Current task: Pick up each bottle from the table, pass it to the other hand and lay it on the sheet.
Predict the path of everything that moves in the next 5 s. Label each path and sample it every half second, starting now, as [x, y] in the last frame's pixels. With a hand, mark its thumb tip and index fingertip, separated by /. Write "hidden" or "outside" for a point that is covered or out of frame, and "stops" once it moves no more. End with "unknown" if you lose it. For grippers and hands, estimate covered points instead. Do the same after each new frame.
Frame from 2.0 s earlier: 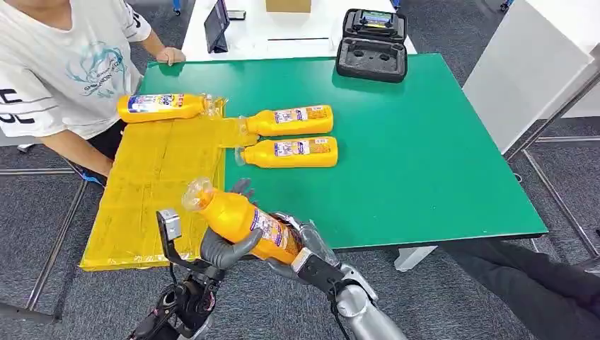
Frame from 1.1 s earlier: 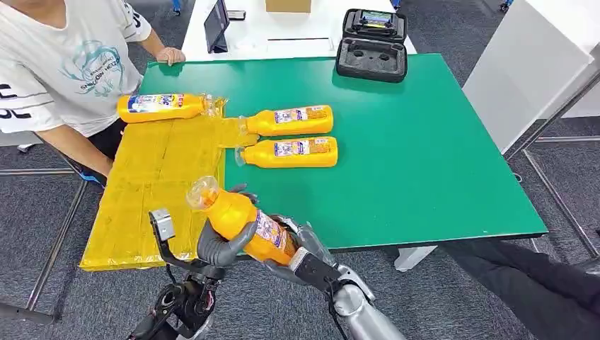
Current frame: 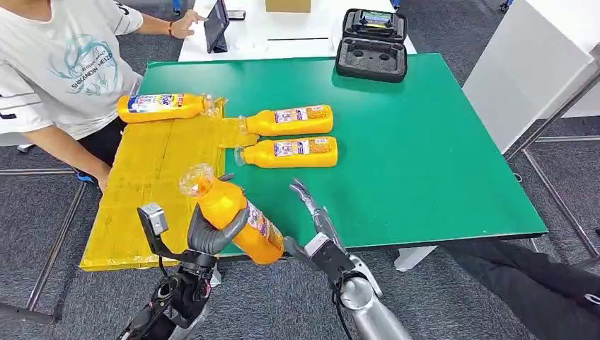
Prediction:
orange detergent bottle: [234, 215] [160, 164] [137, 140] [152, 152] [162, 159] [159, 173] [148, 193] [146, 198] [147, 203] stops
left robot hand: [247, 211]/[232, 175] [187, 161]/[131, 156] [167, 140]/[114, 113] [175, 160]/[162, 127] [181, 175]/[193, 139] [179, 188]/[190, 155] [173, 207]/[183, 178] [172, 213]/[183, 183] [179, 221]/[189, 181] [172, 209]/[174, 164] [151, 179]/[142, 139]
right robot hand: [286, 240]/[293, 181] [314, 223]/[300, 169] [322, 224]/[306, 168] [319, 220]/[300, 163] [317, 216]/[296, 160] [314, 221]/[291, 165] [311, 223]/[286, 168] [308, 222]/[283, 168] [306, 220]/[281, 169] [305, 219]/[283, 168] [305, 217]/[286, 165]
human hand on the right: [193, 33]/[206, 19] [201, 37]/[213, 19] [200, 37]/[208, 16] [200, 37]/[212, 19] [199, 38]/[213, 22] [197, 39]/[205, 26] [195, 41]/[199, 35] [192, 44]/[197, 39] [192, 47]/[197, 43] [194, 48]/[201, 41] [196, 47]/[206, 36]
second person's hand: outside outside outside outside [587, 259]/[575, 264] [569, 273]/[555, 280] [565, 278]/[550, 285] [562, 283]/[549, 291] [567, 283]/[553, 290] outside outside

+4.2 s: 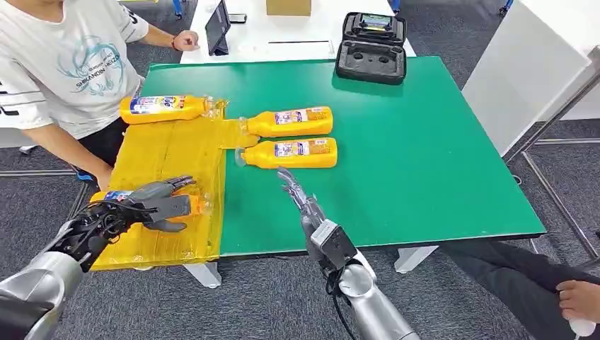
orange detergent bottle: [148, 206] [147, 206] [147, 206] [146, 207] [146, 207] [146, 207] [149, 187] [154, 162] [158, 137] [158, 132] [158, 132]
orange detergent bottle: [288, 152] [288, 152] [288, 152] [288, 152] [288, 152] [288, 152] [289, 155] [290, 158] [291, 162] [298, 177] [307, 194]
left robot hand: [185, 226]/[193, 178] [164, 197]/[161, 154] [143, 167]/[129, 129] [128, 147]/[101, 114] [136, 163]/[84, 137] [148, 169]/[82, 146] [150, 172]/[80, 149] [149, 175]/[77, 152] [148, 177]/[74, 155] stops
right robot hand: [305, 220]/[280, 169] [305, 218]/[284, 167] [305, 216]/[288, 164] [305, 208]/[298, 153] [310, 170]/[333, 107] [301, 164]/[329, 102] [297, 167]/[325, 105] [296, 169]/[323, 107] [296, 172]/[322, 109] [296, 181]/[315, 120] [297, 192]/[306, 133]
human hand on the right: [193, 48]/[198, 44] [195, 48]/[203, 39] [197, 47]/[208, 33] [198, 47]/[210, 29] [194, 45]/[203, 31] [195, 44]/[201, 33] [221, 71]/[225, 68] [252, 106]/[255, 112] [284, 140]/[285, 156] [267, 132]/[267, 149] [238, 115]/[236, 130]
human hand on the left: [113, 174]/[105, 192] outside outside outside [110, 169]/[102, 184] [108, 168]/[101, 183] [104, 163]/[98, 177] [99, 156]/[93, 169] [95, 149]/[89, 161] [100, 152]/[94, 167] [108, 158]/[102, 175]

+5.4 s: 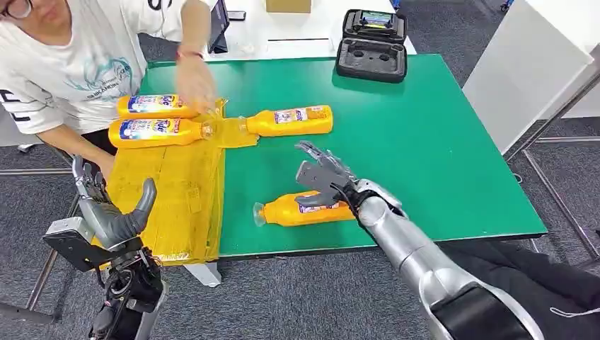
orange detergent bottle: [314, 209] [314, 209] [314, 209] [314, 209] [314, 209] [314, 210] [314, 211] [314, 211] [289, 186] [285, 175] [277, 180]
left robot hand: [150, 180]/[77, 157] [150, 183]/[78, 159] [149, 184]/[79, 162] [150, 187]/[81, 165] [152, 190]/[85, 170] [154, 194]/[89, 174] [157, 197]/[93, 178] [158, 199]/[95, 178] [158, 204]/[100, 185] [176, 206]/[128, 180] [196, 210]/[153, 176]
right robot hand: [297, 200]/[299, 143] [319, 201]/[311, 147] [323, 214]/[306, 164] [326, 220]/[307, 171] [331, 229]/[312, 182] [336, 233]/[317, 187] [338, 233]/[321, 189] [338, 229]/[325, 192] [317, 208]/[310, 171] [304, 211]/[312, 167] [294, 218]/[305, 173]
human hand on the right: [215, 101]/[211, 114] [145, 25]/[139, 27] [185, 43]/[190, 37] [193, 48]/[198, 42] [195, 47]/[200, 34] [197, 47]/[203, 30] [199, 48]/[206, 31] [192, 48]/[194, 33] [125, 88]/[112, 94] [120, 91]/[121, 97] [119, 90]/[123, 98]
human hand on the left: [114, 162]/[108, 182] [113, 161]/[105, 183] [114, 159]/[106, 180] [117, 155]/[112, 169] outside outside outside outside outside [106, 187]/[100, 200] [106, 187]/[100, 201]

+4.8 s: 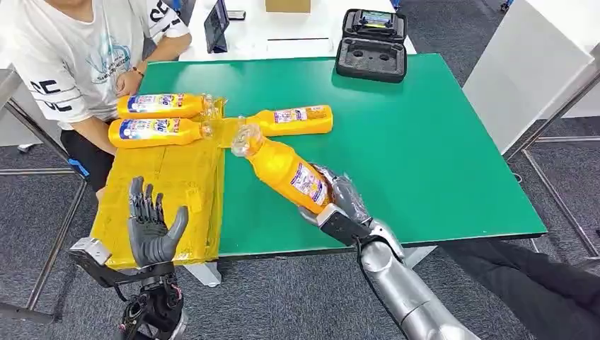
orange detergent bottle: [285, 172] [268, 189] [251, 206] [242, 215] [240, 216] [236, 217] [236, 216] [191, 191] [144, 161] [143, 162] [151, 180]
left robot hand: [184, 208]/[138, 178] [211, 213]/[171, 173] [238, 217]/[205, 169] [251, 219]/[222, 170] [251, 219]/[226, 175] [247, 218]/[228, 183] [245, 215]/[227, 181] [207, 185]/[168, 170] [168, 164]/[124, 142] [170, 175]/[152, 134] [180, 195]/[180, 155]
right robot hand: [302, 210]/[313, 166] [286, 227]/[295, 181] [270, 243]/[277, 197] [262, 252]/[268, 205] [260, 254]/[267, 208] [259, 256]/[264, 207] [257, 256]/[263, 197] [273, 233]/[274, 178] [295, 219]/[285, 169] [308, 214]/[294, 161] [314, 207]/[298, 151]

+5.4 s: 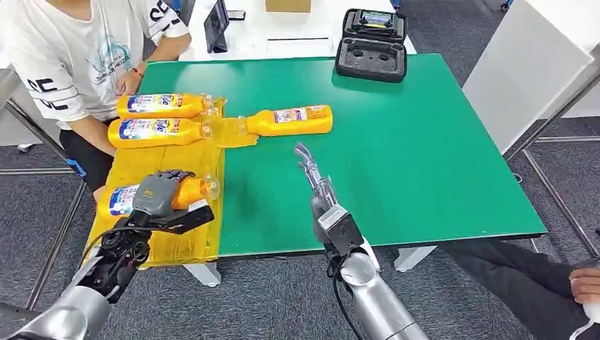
orange detergent bottle: [157, 195] [151, 199] [149, 199] [151, 202] [152, 207] [153, 209] [152, 194] [150, 171] stops
orange detergent bottle: [287, 121] [287, 121] [287, 121] [287, 121] [287, 121] [287, 121] [287, 121] [287, 121] [295, 155] [274, 215] [272, 217]
left robot hand: [182, 210]/[190, 173] [180, 215]/[190, 181] [180, 217]/[194, 183] [190, 222]/[201, 179] [203, 206]/[210, 164] [205, 180]/[209, 141] [160, 160]/[134, 131] [88, 139]/[13, 130] [97, 147]/[2, 143] [112, 168]/[8, 158] [127, 171]/[33, 158]
right robot hand: [316, 200]/[299, 144] [313, 202]/[293, 148] [309, 202]/[288, 150] [305, 206]/[286, 155] [304, 211]/[287, 162] [305, 215]/[289, 167] [305, 216]/[300, 163] [304, 217]/[317, 154] [320, 221]/[320, 157] [286, 224]/[320, 157] [279, 230]/[308, 164]
human hand on the right: [119, 90]/[123, 98] [119, 90]/[123, 98] [119, 90]/[123, 98] [119, 90]/[123, 98] [119, 90]/[123, 98] [119, 90]/[123, 98] [120, 90]/[124, 98] [123, 90]/[127, 98] [128, 82]/[130, 90] [127, 88]/[128, 96] [123, 88]/[126, 97]
human hand on the left: [104, 187]/[97, 202] outside outside outside [104, 186]/[97, 201] [96, 130]/[97, 148] [111, 106]/[115, 126] [147, 131]/[145, 147] [283, 141]/[279, 162] [262, 201]/[253, 214] [157, 101]/[155, 116]
second person's hand: [582, 270]/[570, 276] [578, 268]/[565, 275] [577, 270]/[564, 278] [583, 266]/[570, 271] [581, 244]/[572, 255] outside outside outside outside outside outside

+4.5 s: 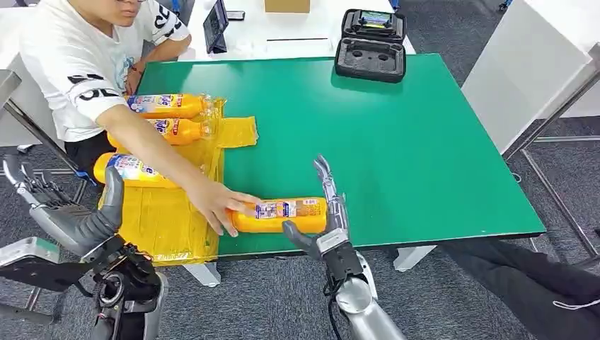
orange detergent bottle: [274, 215] [272, 217] [272, 217] [272, 217] [272, 217] [272, 217] [272, 217] [272, 216] [270, 214] [265, 206] [267, 177]
left robot hand: [112, 168]/[8, 158] [127, 171]/[33, 158] [129, 171]/[38, 156] [130, 167]/[40, 151] [129, 165]/[40, 149] [132, 167]/[46, 151] [136, 169]/[52, 155] [138, 170]/[55, 157] [139, 173]/[57, 160] [138, 176]/[57, 164] [136, 184]/[61, 171]
right robot hand: [286, 224]/[320, 157] [279, 230]/[308, 164] [294, 223]/[304, 163] [300, 222]/[304, 165] [293, 227]/[288, 173] [286, 233]/[273, 181] [293, 239]/[278, 189] [302, 240]/[284, 192] [305, 236]/[290, 194] [300, 228]/[287, 189] [293, 209]/[296, 168]
human hand on the left: [262, 201]/[253, 214] [157, 101]/[155, 116] [92, 177]/[75, 189] [102, 185]/[92, 196] stops

